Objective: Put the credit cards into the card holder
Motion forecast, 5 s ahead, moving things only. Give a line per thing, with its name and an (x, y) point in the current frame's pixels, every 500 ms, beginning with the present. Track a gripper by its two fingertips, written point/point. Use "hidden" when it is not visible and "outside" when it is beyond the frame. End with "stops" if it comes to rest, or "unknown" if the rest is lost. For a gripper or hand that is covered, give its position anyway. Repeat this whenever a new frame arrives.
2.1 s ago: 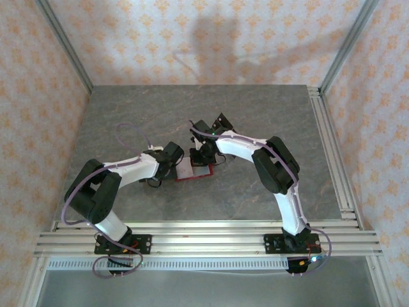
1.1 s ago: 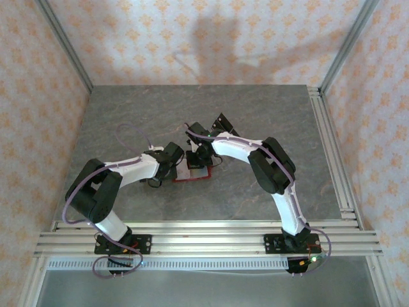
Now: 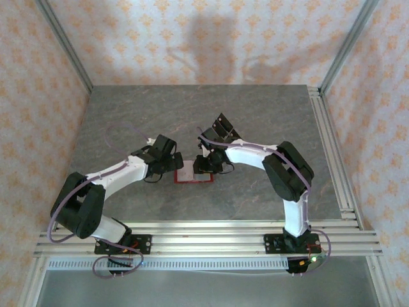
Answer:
robot's left gripper: (155, 166)/(177, 161) (168, 164)/(187, 157) (171, 164)/(189, 156) (172, 163)/(190, 155) (177, 160)/(195, 152) (173, 154)/(190, 145) (169, 154)/(187, 146) (170, 154)/(187, 146) (175, 157)/(192, 148) (178, 159)/(195, 151) (183, 153)/(200, 146)
robot's right gripper: (197, 172)/(203, 172) (201, 173)/(201, 173) (200, 173)/(200, 173) (200, 173)/(200, 173) (198, 169)/(203, 169) (210, 168)/(221, 167) (208, 169)/(218, 168) (216, 167)/(216, 167) stops

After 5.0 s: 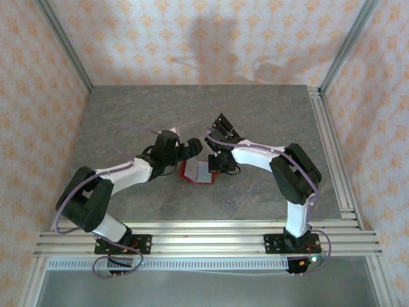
red card holder: (197, 171) (204, 171) stops
robot's left gripper: (183, 153)/(200, 145) (197, 161)/(213, 154) (201, 162)/(217, 155) (201, 163)/(218, 155) (179, 156)/(200, 150) (172, 167)/(194, 165) (178, 177)/(199, 176) (178, 179)/(199, 180) stops

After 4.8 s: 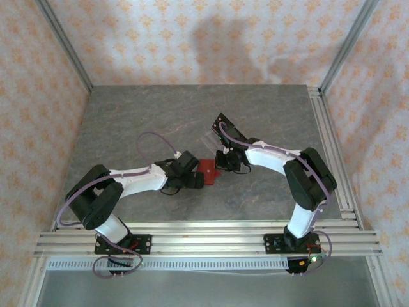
robot's left gripper: (178, 180)/(199, 180) (178, 180)/(199, 180) (178, 180)/(199, 180) (178, 180)/(199, 181) (178, 180)/(199, 181) (178, 180)/(199, 181) (178, 180)/(199, 181) (178, 180)/(198, 181) (169, 181)/(190, 182) (165, 182)/(186, 182) (165, 182)/(186, 182)
robot's right gripper: (218, 167)/(219, 167) (218, 167)/(218, 167) (211, 164)/(211, 164) (208, 168)/(208, 168) (208, 166)/(208, 166) (207, 167)/(207, 167) (205, 167)/(205, 167) (205, 167)/(205, 167) stops

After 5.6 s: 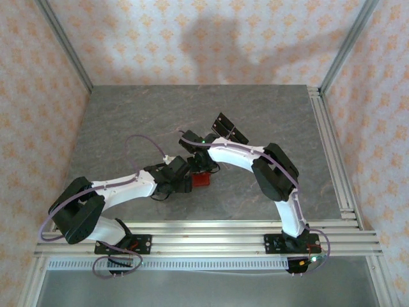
robot's right gripper: (197, 171)/(203, 169) (198, 171)/(205, 169) (200, 172)/(206, 170) (204, 173)/(206, 172) (205, 173)/(205, 173) (204, 172)/(207, 171) (206, 171)/(206, 171) (206, 170)/(206, 170) (201, 170)/(201, 170) stops

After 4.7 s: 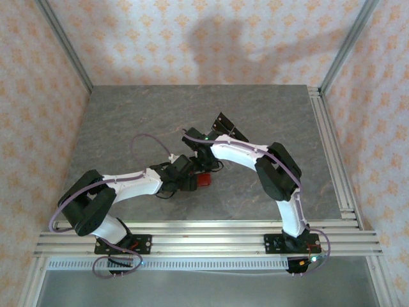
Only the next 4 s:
robot's left gripper: (172, 181)/(192, 182) (172, 181)/(192, 182) (172, 181)/(192, 182) (172, 181)/(192, 182) (167, 169)/(190, 169) (125, 127)/(151, 123) (114, 151)/(137, 148) (117, 143)/(139, 140) (118, 145)/(140, 142)
robot's right gripper: (201, 172)/(201, 172) (201, 172)/(201, 172) (201, 172)/(201, 172) (202, 172)/(202, 172) (185, 151)/(197, 155) (242, 102)/(260, 112) (290, 143)/(312, 152) (280, 145)/(301, 151) (284, 139)/(305, 147)

